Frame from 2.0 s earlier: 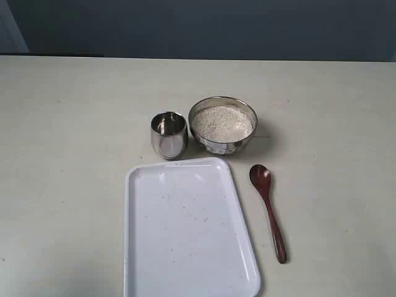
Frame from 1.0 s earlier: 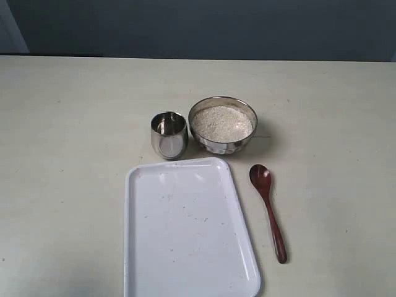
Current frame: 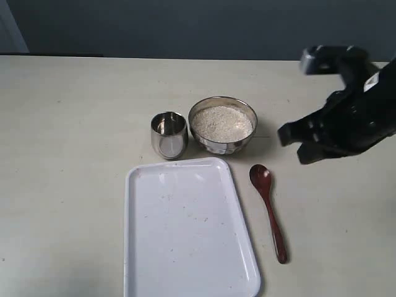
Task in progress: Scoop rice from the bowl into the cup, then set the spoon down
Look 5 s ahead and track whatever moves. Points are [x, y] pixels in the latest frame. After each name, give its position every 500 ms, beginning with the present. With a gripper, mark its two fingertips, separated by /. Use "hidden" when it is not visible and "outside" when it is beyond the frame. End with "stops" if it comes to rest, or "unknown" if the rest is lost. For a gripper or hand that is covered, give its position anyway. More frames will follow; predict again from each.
dark red wooden spoon: [269, 212] [269, 212] [269, 212] [269, 212] [270, 212] [274, 211] [295, 202] [308, 112] [287, 92] [246, 108] [236, 114]
robot's right gripper: [304, 157]/[304, 157] [267, 222]/[288, 218] [257, 234]/[278, 229] [264, 241]/[285, 236] [265, 247]/[286, 242] [274, 249]/[284, 246] [301, 240]/[312, 236] [325, 124]/[336, 117] [304, 123]/[306, 112] [291, 101]/[289, 92] [279, 100]/[276, 91]

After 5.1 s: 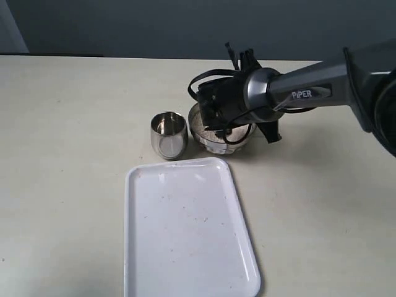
dark red wooden spoon: [235, 114] [232, 118] [239, 121] [240, 126] [249, 128] [247, 127] [246, 121] [245, 114] [239, 111] [220, 112] [210, 117]
robot's right gripper: [279, 101]/[276, 91] [274, 117]/[271, 108] [270, 119]/[267, 110] [267, 131]/[265, 122] [276, 138]/[275, 129] [275, 137]/[275, 127] [271, 124]/[272, 115] [270, 131]/[272, 122] [262, 128]/[265, 119] [244, 128]/[247, 119] [234, 133]/[237, 124]

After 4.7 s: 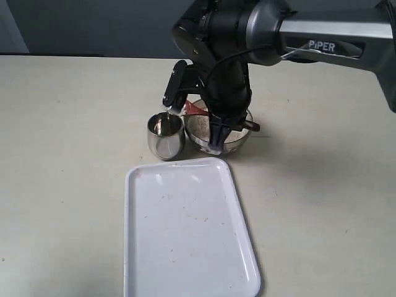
dark red wooden spoon: [214, 116] [207, 118] [200, 119] [202, 116] [203, 112] [202, 114] [200, 114] stops
robot's right gripper: [238, 131]/[240, 122] [231, 134]/[233, 124] [228, 130]/[229, 121] [226, 124]/[226, 114] [231, 117]/[231, 107] [230, 119]/[231, 109] [226, 119]/[226, 109] stops

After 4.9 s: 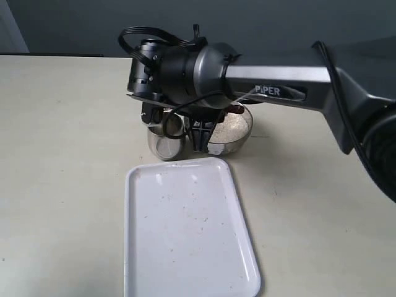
dark red wooden spoon: [199, 111] [197, 116] [196, 121] [195, 122] [195, 120] [194, 118] [192, 147] [190, 179] [188, 211] [192, 220] [192, 222]
robot's right gripper: [225, 116]/[226, 106] [237, 128]/[238, 118] [235, 124]/[236, 114] [228, 119]/[228, 109] [228, 114]/[228, 103] [226, 125]/[228, 114] [196, 174]/[205, 166] [190, 220]/[199, 212] [199, 247]/[209, 240] [205, 256]/[214, 248] [203, 255]/[212, 247]

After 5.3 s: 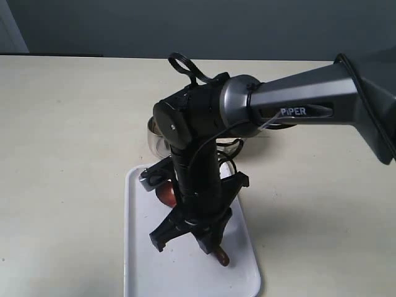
robot's right gripper: [203, 255]/[212, 247] [201, 256]/[220, 239] [194, 224]/[212, 208] [208, 40]/[208, 40] [259, 6]/[260, 6] outside outside outside outside outside outside

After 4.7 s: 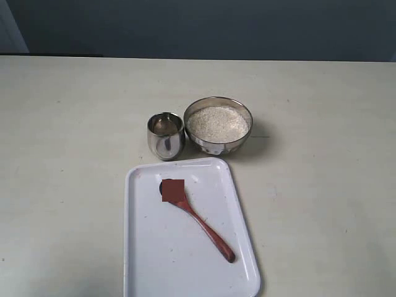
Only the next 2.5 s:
robot's left gripper: outside/[0, 131] outside/[0, 131] outside/[0, 131] outside outside outside

